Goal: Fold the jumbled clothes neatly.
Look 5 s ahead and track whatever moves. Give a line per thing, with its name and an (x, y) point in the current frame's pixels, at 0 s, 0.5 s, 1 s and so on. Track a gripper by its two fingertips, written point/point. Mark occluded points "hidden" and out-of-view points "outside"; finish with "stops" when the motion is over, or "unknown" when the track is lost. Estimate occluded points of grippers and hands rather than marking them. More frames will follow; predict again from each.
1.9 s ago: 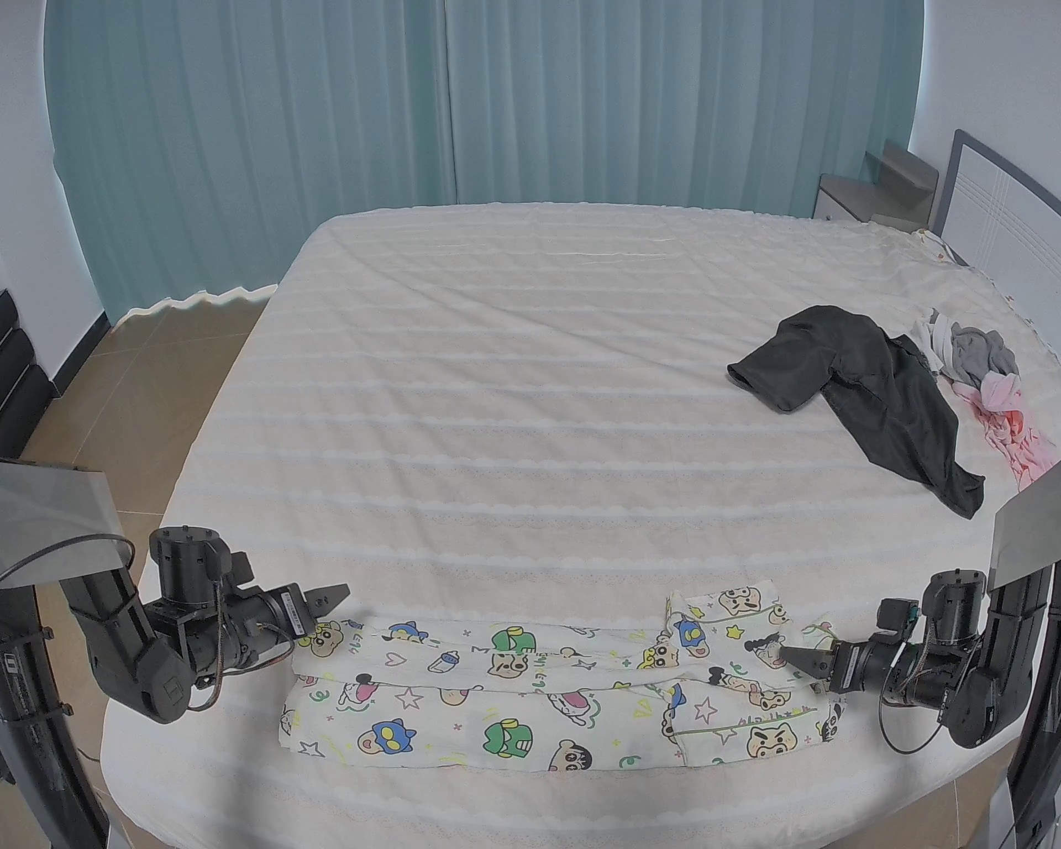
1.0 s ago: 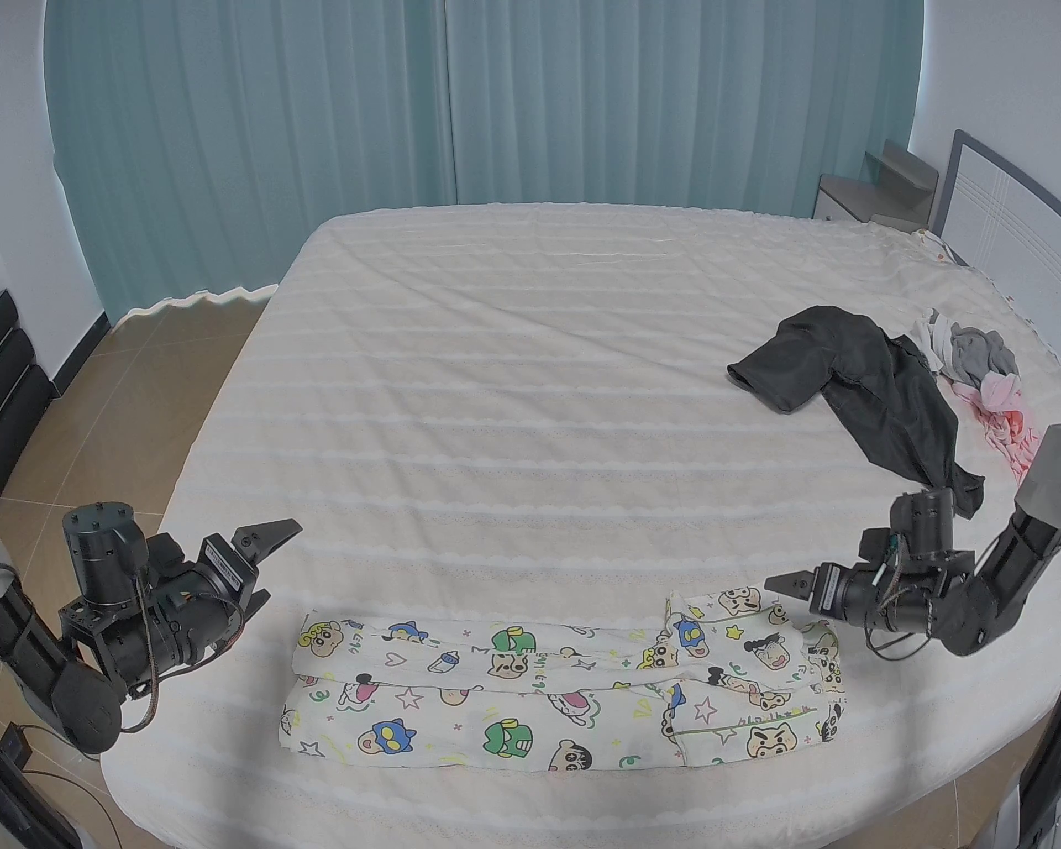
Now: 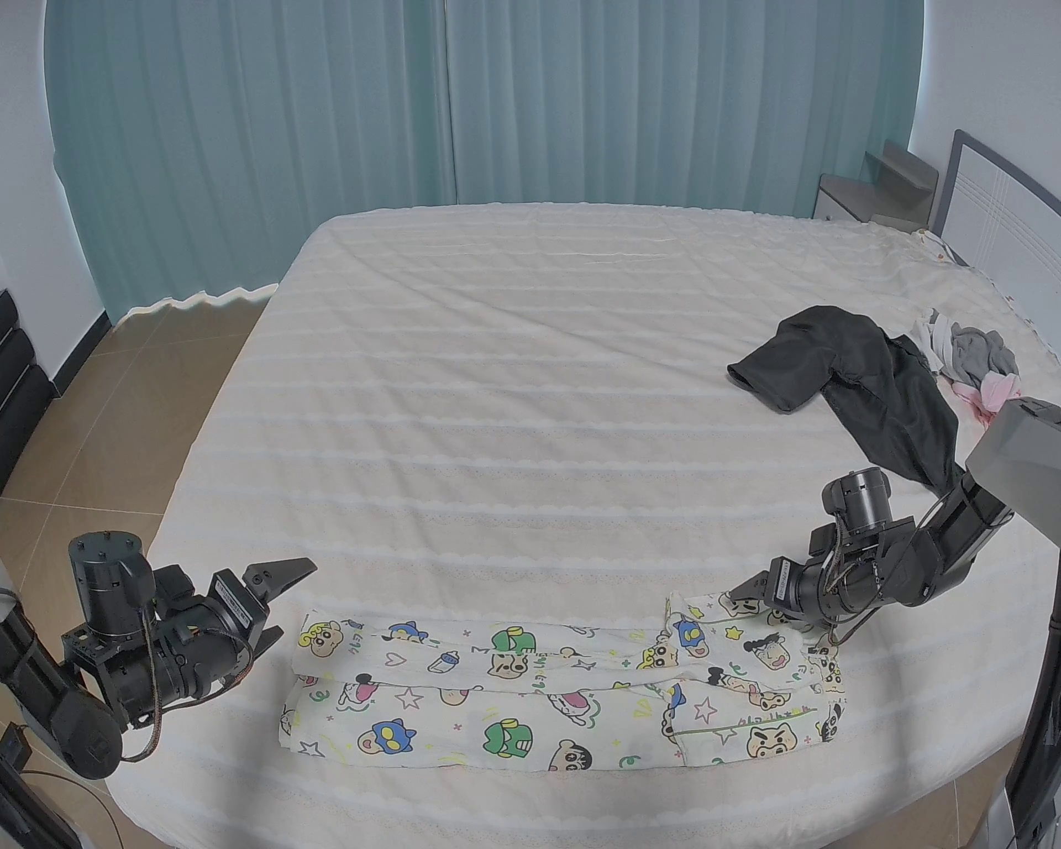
robot's right gripper: (731, 587)/(775, 605) (750, 600)/(753, 601) (767, 598)/(769, 599) (777, 604)/(779, 605) (783, 624)/(785, 625) (788, 636)/(790, 637) (790, 603)/(793, 604) (779, 585)/(781, 586) (769, 600)/(779, 604) (765, 606)/(817, 628) (757, 640)/(802, 650)

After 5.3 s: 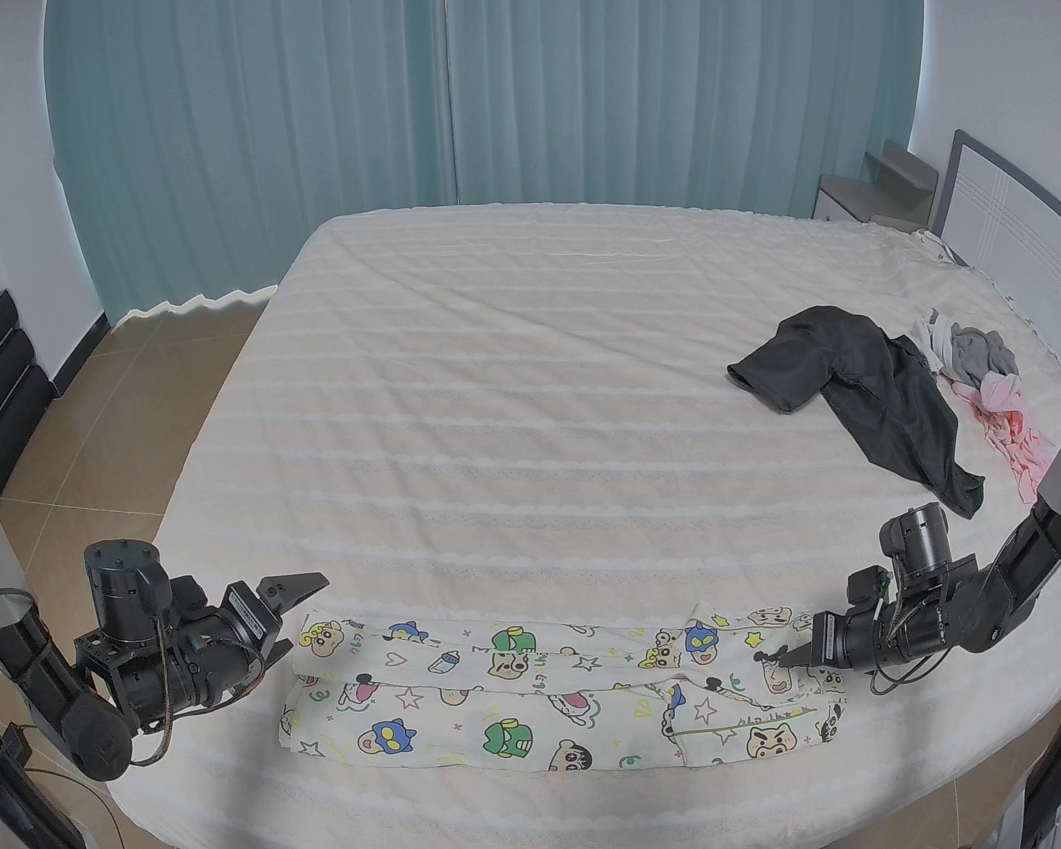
robot's left gripper: (287, 640)/(319, 579) (289, 642)/(321, 581) (284, 641)/(323, 587) (264, 674)/(331, 660) (284, 606)/(349, 589) (297, 615)/(361, 601) (313, 624)/(379, 613) (337, 627)/(349, 625) (324, 609)/(327, 609) (313, 533)/(316, 533) (311, 537)/(313, 537)
robot's right gripper: (779, 653)/(782, 653) (803, 668)/(805, 669) (787, 669)/(840, 676) (831, 639)/(874, 660) (825, 667)/(866, 679) (818, 682)/(860, 691) stops

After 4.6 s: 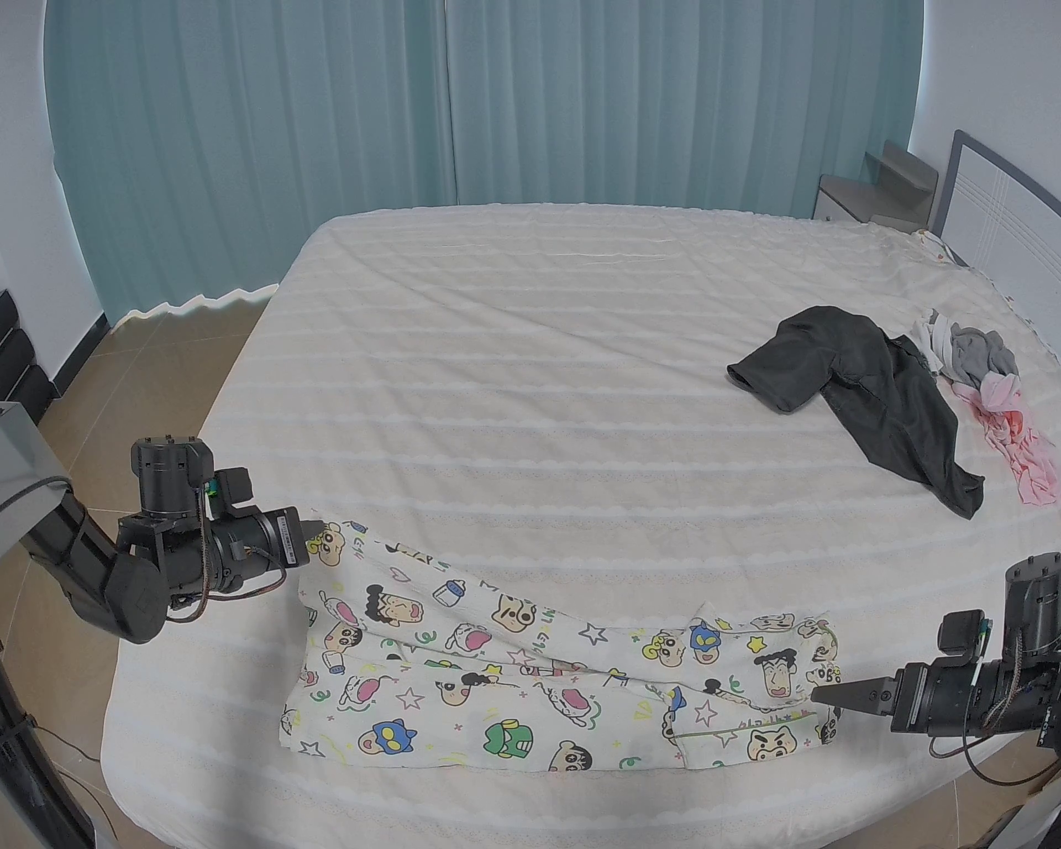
white cartoon-print garment: (547, 677) (550, 681) (555, 688) (558, 690) (560, 693) (560, 693) (560, 693) (560, 693) (560, 693) (535, 692) (501, 691)
robot's left gripper: (312, 522)/(315, 521) (311, 546)/(314, 546) (300, 592)/(302, 593) (297, 649)/(300, 650) (298, 671)/(301, 672) (258, 657)/(320, 679) (287, 650)/(350, 659) (303, 675)/(368, 687) (342, 694)/(350, 695) (312, 681)/(316, 682) (268, 659)/(271, 659)

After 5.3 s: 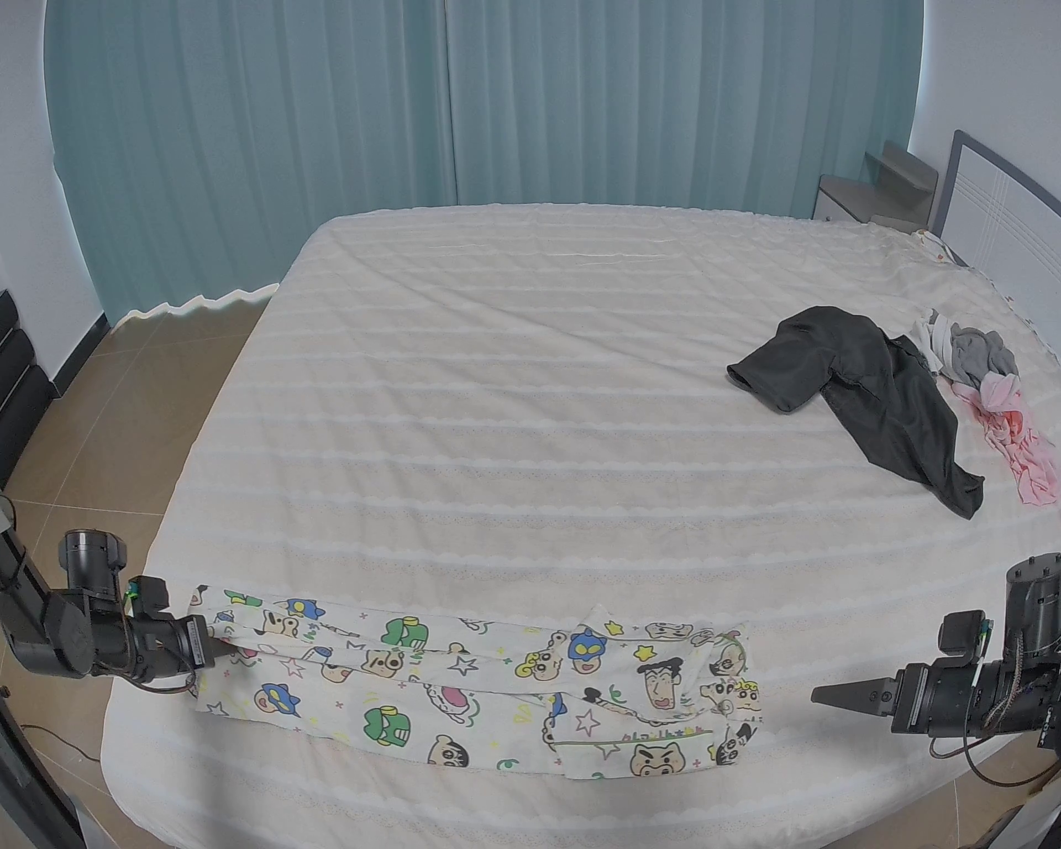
white cartoon-print garment: (472, 690) (426, 685) (463, 687) (501, 688) (534, 689) (551, 683) (569, 677) (570, 691) stops
robot's left gripper: (228, 646)/(231, 645) (188, 627)/(190, 626) (272, 613)/(276, 612) (447, 624)/(453, 624) (582, 647)/(588, 647) (638, 644)/(645, 643) (591, 646)/(701, 633) (569, 671)/(675, 665) (557, 655)/(661, 645) (402, 650)/(487, 624) (265, 685)/(317, 654)
robot's right gripper: (815, 686)/(858, 694) (816, 685)/(858, 694) (816, 684)/(858, 694) (816, 684)/(859, 693) (816, 684)/(858, 693) (815, 684)/(858, 693) (815, 684)/(858, 693) (815, 686)/(857, 695) (814, 686)/(857, 695) (785, 673)/(832, 678) (634, 655)/(718, 648)

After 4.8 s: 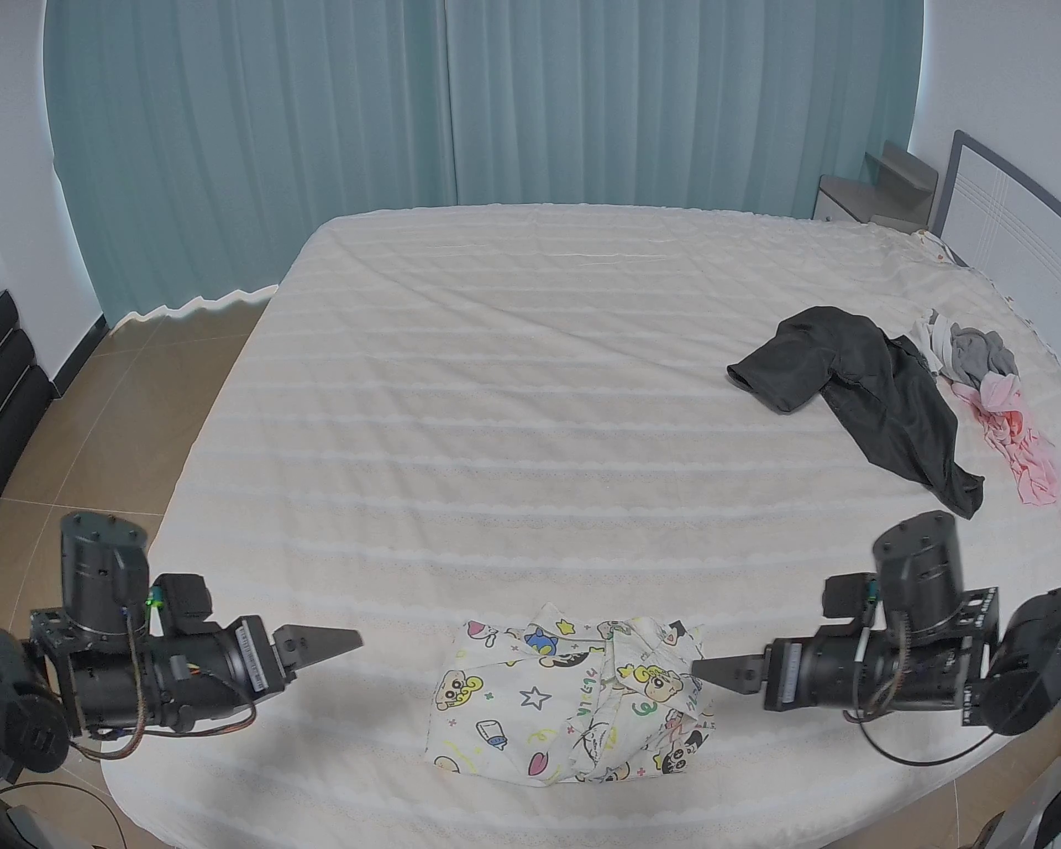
white cartoon-print garment: (570, 700) (570, 682) (570, 665) (584, 663) (594, 670) (613, 677) stops
robot's left gripper: (293, 670)/(354, 637) (252, 693)/(300, 665) (245, 687)/(291, 658) (243, 683)/(286, 651) (245, 681)/(288, 648) (246, 684)/(290, 650) (247, 685)/(291, 651) (249, 689)/(293, 655) (250, 690)/(294, 657) (250, 691)/(295, 658) (261, 701)/(303, 669)
robot's right gripper: (695, 658)/(767, 655) (594, 657)/(690, 644) (565, 669)/(665, 641) (591, 661)/(686, 630) (675, 655)/(766, 625) (730, 647)/(817, 625) (679, 605)/(770, 600) (687, 673)/(772, 641) (760, 682)/(841, 654) (748, 647)/(817, 657) (749, 604)/(798, 637)

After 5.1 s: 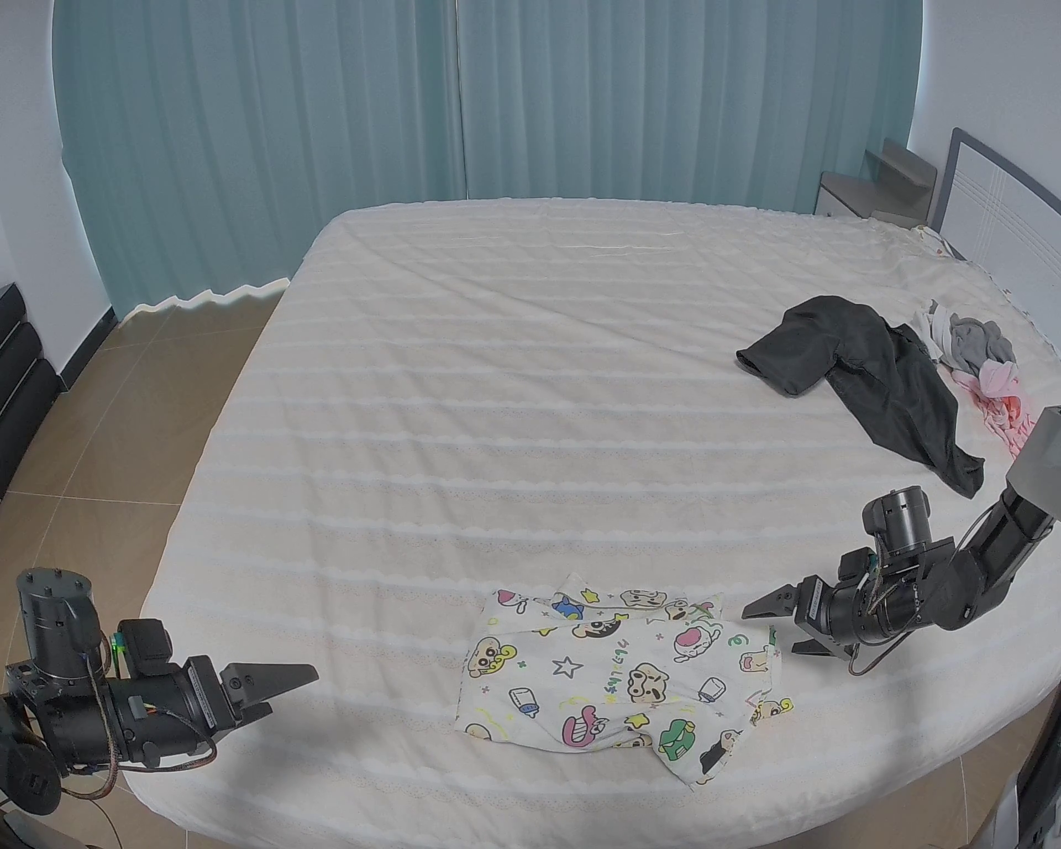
robot's left gripper: (266, 705)/(307, 672) (305, 717)/(346, 678) (308, 723)/(350, 684) (308, 723)/(350, 684) (307, 723)/(350, 684) (307, 723)/(350, 684) (308, 724)/(350, 685) (308, 724)/(351, 686) (308, 724)/(351, 686) (302, 714)/(347, 677) (348, 647)/(415, 631)
robot's right gripper: (744, 606)/(792, 639) (728, 606)/(763, 626) (743, 616)/(745, 617) (752, 546)/(754, 548) (737, 532)/(740, 533) (729, 554)/(780, 580) (727, 642)/(778, 655) (704, 671)/(746, 673) (732, 689)/(735, 689) (743, 701)/(758, 699) (737, 677)/(792, 672)

